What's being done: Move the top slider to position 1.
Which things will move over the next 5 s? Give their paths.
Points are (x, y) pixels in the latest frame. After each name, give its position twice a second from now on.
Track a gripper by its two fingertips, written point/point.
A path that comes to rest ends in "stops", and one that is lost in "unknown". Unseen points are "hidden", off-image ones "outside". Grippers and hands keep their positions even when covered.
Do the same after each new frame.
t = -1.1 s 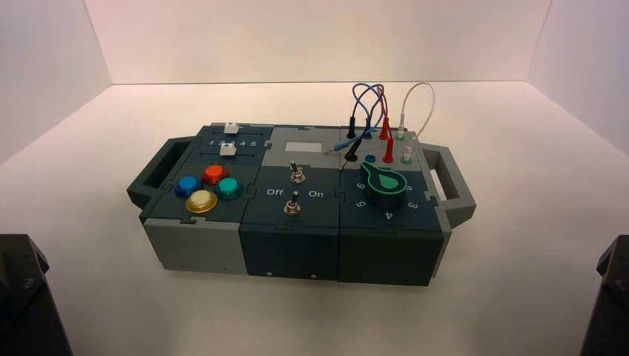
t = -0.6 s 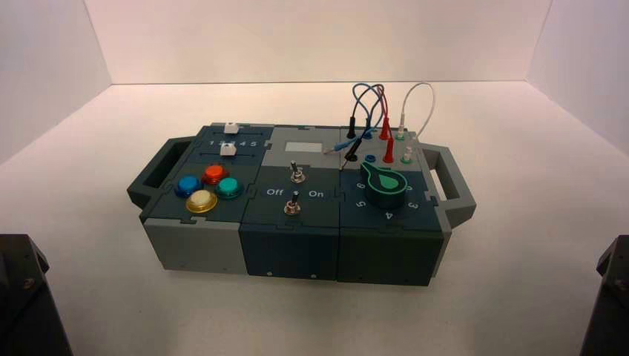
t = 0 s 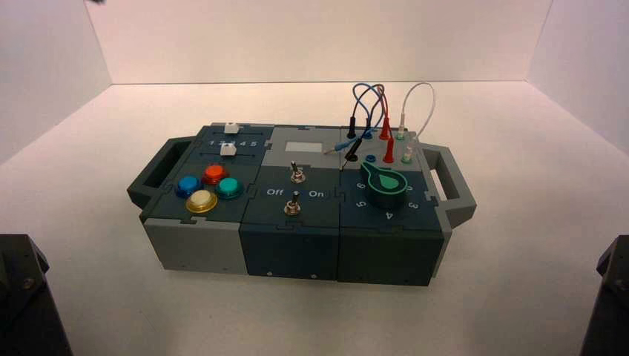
white slider knob: (231, 128) (231, 128) (231, 128) (231, 128) (231, 128) (231, 128) (231, 128) (229, 128) (225, 128) (220, 128) (216, 128)
robot's left gripper: outside (124, 23)/(124, 23) (131, 42)/(132, 42) (131, 56)/(131, 56) (133, 65)/(133, 65) stops
robot's right gripper: outside outside outside (349, 28)/(350, 28) (295, 77)/(296, 77) (267, 102)/(268, 102) (242, 127)/(243, 127) (241, 131)/(242, 131) (237, 130)/(237, 130) (226, 131)/(226, 131) (231, 134)/(232, 135)

